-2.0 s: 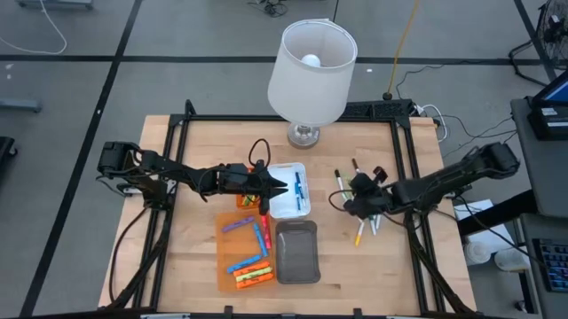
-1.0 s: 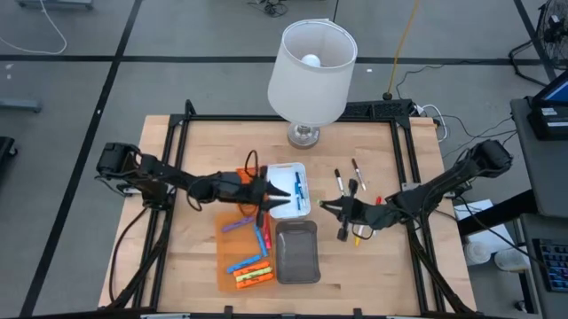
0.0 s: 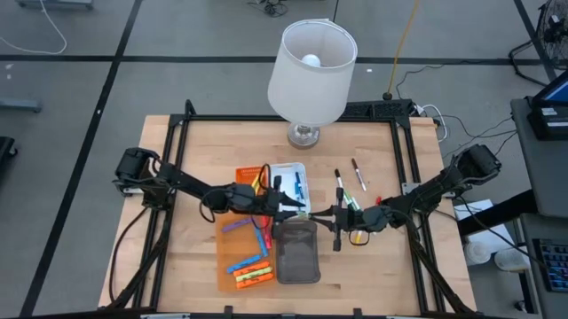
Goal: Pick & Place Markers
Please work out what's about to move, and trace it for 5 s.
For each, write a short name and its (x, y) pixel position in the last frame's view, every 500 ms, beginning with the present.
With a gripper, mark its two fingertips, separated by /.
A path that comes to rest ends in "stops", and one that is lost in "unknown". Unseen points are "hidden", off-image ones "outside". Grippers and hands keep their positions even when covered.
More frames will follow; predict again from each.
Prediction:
light green marker: (309, 216) (309, 217) (308, 217) (308, 218) (308, 218) (307, 218) (295, 206) (282, 198) (279, 200) (288, 207) (289, 209)
robot's left gripper: (305, 206)/(305, 212) (306, 211)/(304, 226) (313, 213)/(311, 226) (312, 215)/(311, 222) (312, 215)/(311, 222) (311, 220)/(311, 224) (307, 209)/(307, 212) (283, 179)/(284, 182) (284, 190)/(286, 195) (284, 178)/(288, 189) (285, 177)/(289, 187)
robot's right gripper: (309, 216)/(309, 215) (309, 218)/(309, 217) (309, 218)/(309, 217) (309, 218)/(309, 217) (309, 219)/(309, 218) (309, 220)/(309, 219) (309, 219)/(310, 215) (311, 219)/(312, 208) (311, 219)/(312, 208) (312, 216)/(314, 206) (340, 183)/(346, 176)

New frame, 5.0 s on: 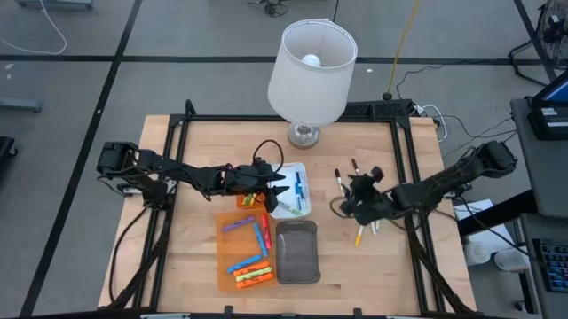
brown-capped marker: (359, 175) (361, 169) (363, 164) (363, 164) (360, 166) (358, 167) (344, 175) (331, 182) (321, 193) (311, 205) (304, 212)
robot's left gripper: (285, 177)/(289, 187) (285, 178)/(289, 188) (285, 178)/(289, 188) (285, 178)/(289, 188) (285, 178)/(289, 188) (285, 178)/(289, 188) (285, 178)/(289, 188) (286, 178)/(290, 187) (303, 195)/(303, 206) (310, 194)/(310, 211) (311, 203)/(310, 218)
robot's right gripper: (340, 183)/(346, 176) (351, 180)/(358, 176) (351, 181)/(358, 176) (360, 167)/(367, 163) (363, 176)/(371, 172) (364, 183)/(368, 181) (351, 180)/(352, 179) (335, 188)/(335, 187) (334, 194)/(335, 193) (319, 210)/(319, 209) (311, 213)/(311, 212)

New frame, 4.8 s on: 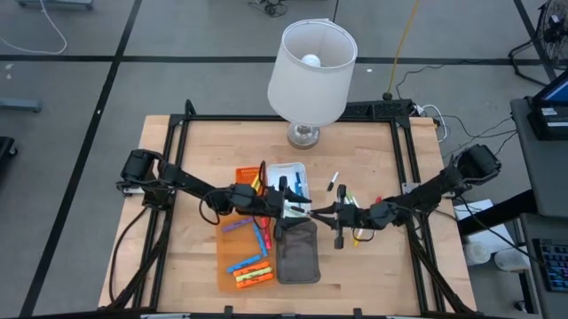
brown-capped marker: (304, 212) (304, 212) (303, 211) (284, 187) hidden hidden hidden (284, 200) stops
robot's left gripper: (311, 202)/(310, 218) (311, 207)/(311, 214) (311, 209)/(311, 212) (288, 186)/(289, 188) (284, 188)/(285, 190) (285, 182)/(289, 190) (285, 184)/(289, 194) (288, 180)/(291, 191) (290, 191)/(292, 205) stops
robot's right gripper: (310, 214)/(311, 213) (312, 214)/(312, 213) (311, 215)/(312, 211) (315, 212)/(317, 203) (326, 206)/(328, 197) (327, 208)/(329, 198) (327, 208)/(329, 199) (327, 208)/(329, 199) (337, 206)/(340, 199) (352, 217)/(356, 211) (355, 212)/(359, 207)

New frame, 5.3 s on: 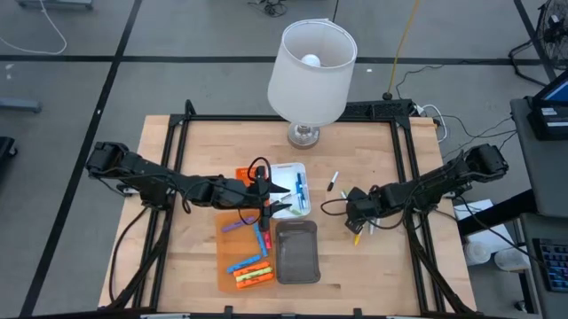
brown-capped marker: (283, 200) (283, 200) (283, 200) (283, 200) hidden hidden hidden hidden hidden (282, 187) (282, 188)
light green marker: (349, 201) (347, 206) (344, 198) (322, 198) (317, 213) (312, 212) (296, 206) (282, 200) hidden hidden (285, 192)
robot's left gripper: (290, 191)/(291, 204) (290, 191)/(291, 204) (290, 190)/(291, 204) (295, 192)/(296, 205) (309, 203)/(309, 216) (321, 207)/(321, 221) (307, 204)/(307, 206) (284, 201)/(284, 203) (288, 200)/(288, 201) (284, 178)/(285, 180) (288, 188)/(289, 193)
robot's right gripper: (358, 209)/(362, 204) (362, 208)/(362, 207) (351, 190)/(351, 189) (324, 202)/(324, 201) (315, 214)/(315, 213) stops

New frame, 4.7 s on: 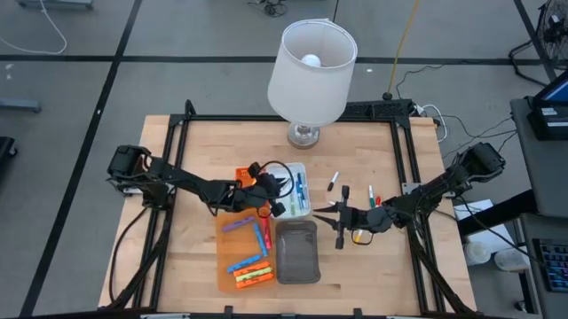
red-capped marker: (376, 208) (376, 208) (376, 208) (376, 208) (376, 208) (376, 208) (376, 208) hidden hidden (365, 206) (365, 206)
robot's left gripper: (285, 179)/(286, 181) (289, 189)/(291, 195) (282, 197)/(285, 210) (262, 194)/(267, 207) (263, 192)/(267, 205) (271, 186)/(276, 199) (287, 208)/(285, 225) (280, 203)/(279, 220) stops
robot's right gripper: (313, 214)/(314, 211) (313, 214)/(314, 211) (314, 216)/(314, 213) (314, 217)/(314, 213) (314, 217)/(314, 213) (314, 217)/(315, 214) (346, 212)/(348, 207) (383, 212)/(386, 210) (379, 214)/(382, 212) stops

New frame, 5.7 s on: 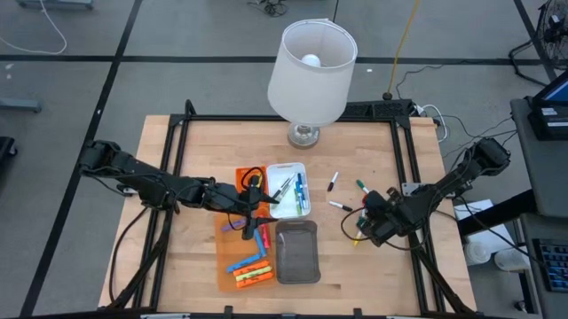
pink-capped marker: hidden hidden (316, 235) (307, 245) (298, 255) stops
robot's right gripper: (366, 205)/(367, 205) (326, 210)/(327, 208) (311, 243)/(310, 242) (297, 260)/(297, 256) (302, 262)/(300, 253) (347, 233)/(349, 225) (372, 225)/(376, 219) (370, 226)/(373, 219) (370, 226)/(371, 225) (370, 224)/(371, 223) (354, 220)/(354, 219)

